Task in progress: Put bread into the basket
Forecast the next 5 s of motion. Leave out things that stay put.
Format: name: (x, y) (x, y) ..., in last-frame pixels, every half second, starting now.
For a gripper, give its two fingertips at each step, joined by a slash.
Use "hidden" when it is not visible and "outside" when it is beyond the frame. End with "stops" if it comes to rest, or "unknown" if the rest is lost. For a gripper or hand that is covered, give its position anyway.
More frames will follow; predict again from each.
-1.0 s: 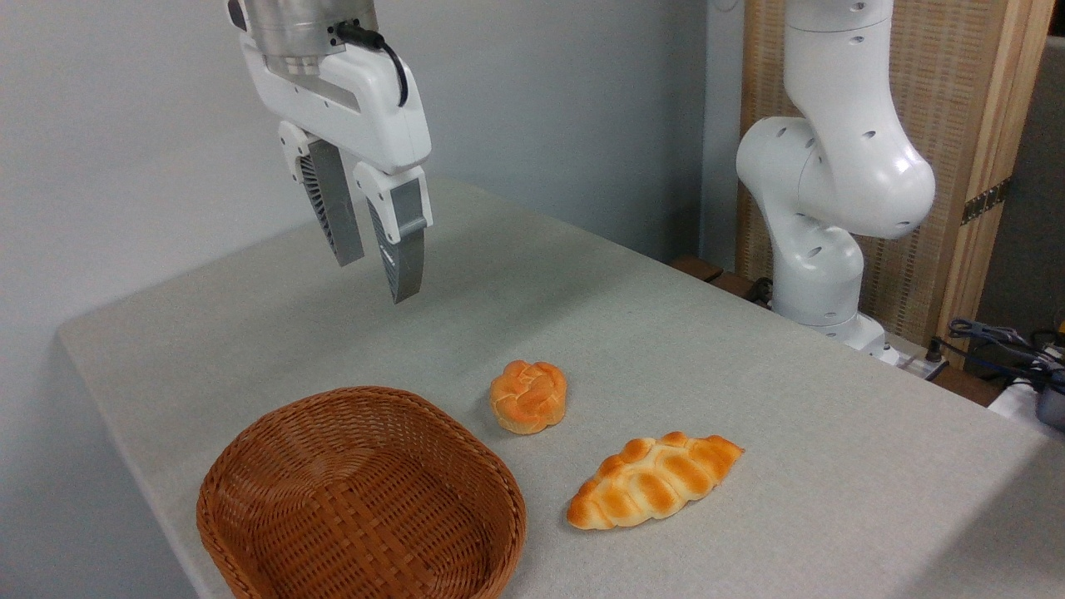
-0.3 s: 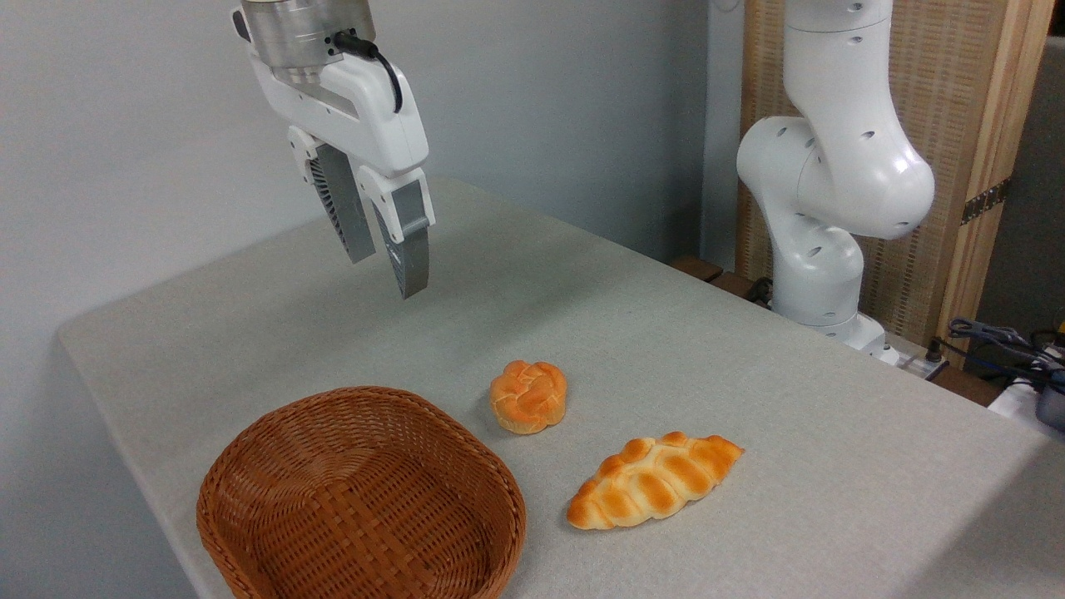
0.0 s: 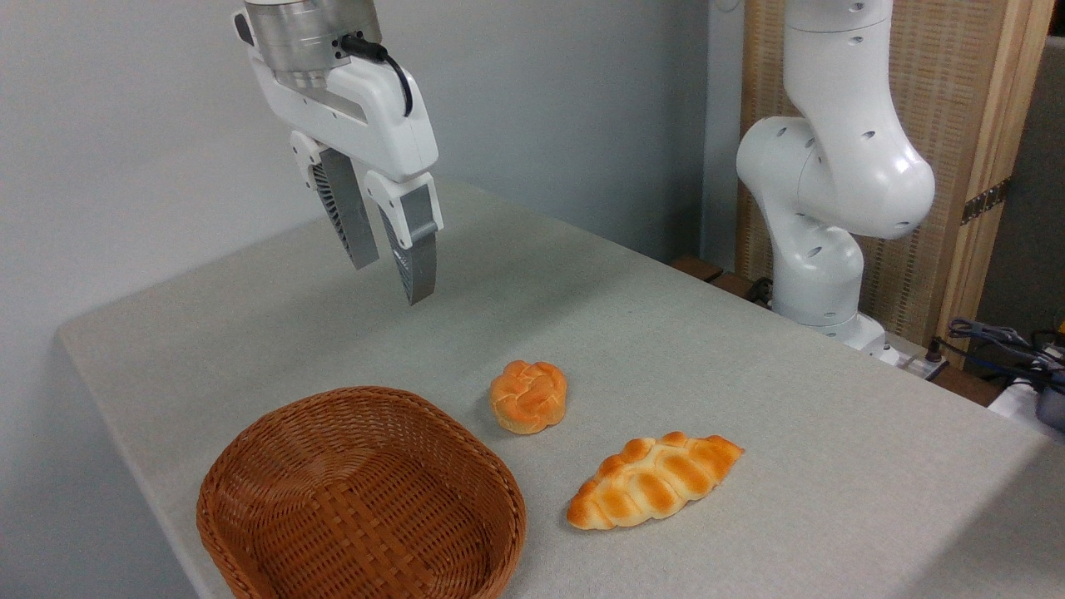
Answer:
round bread roll: (527, 396) (527, 396) (527, 396) (527, 396) (527, 396) (527, 395) (526, 392) (489, 370) (428, 336) (360, 403) (357, 489)
robot gripper: (366, 263)/(421, 299) (369, 276)/(423, 311) (386, 288)/(439, 323) (457, 316)/(507, 353) (494, 347)/(540, 385) (504, 363)/(547, 402) (511, 374)/(550, 408) (479, 358)/(511, 388) (421, 326)/(446, 349) (349, 382)/(378, 416) (342, 374)/(380, 420)

